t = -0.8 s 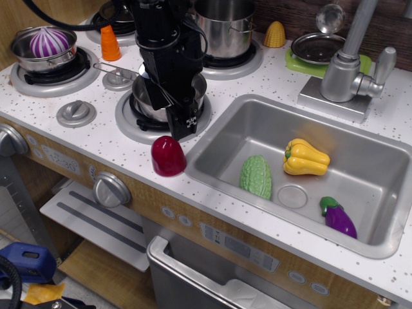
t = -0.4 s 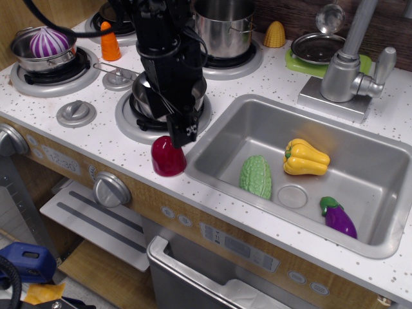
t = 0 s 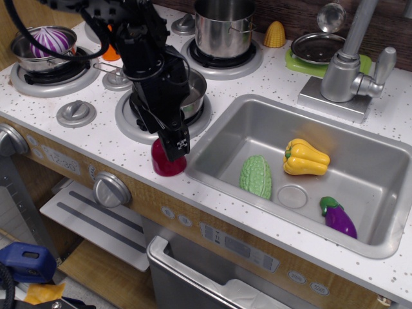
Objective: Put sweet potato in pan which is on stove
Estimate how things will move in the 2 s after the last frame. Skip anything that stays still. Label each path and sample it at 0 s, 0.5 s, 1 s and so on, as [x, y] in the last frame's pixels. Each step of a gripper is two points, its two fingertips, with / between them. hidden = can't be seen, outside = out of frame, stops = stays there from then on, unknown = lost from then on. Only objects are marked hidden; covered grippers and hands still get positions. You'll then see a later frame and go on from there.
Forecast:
dark red toy sweet potato: [169, 157] [169, 158] [168, 155] [161, 136] [151, 97]
black robot gripper: [180, 157]/[167, 141] [180, 166]/[167, 149] [178, 167]/[166, 151] [170, 145]/[159, 130] [159, 104]/[147, 91]

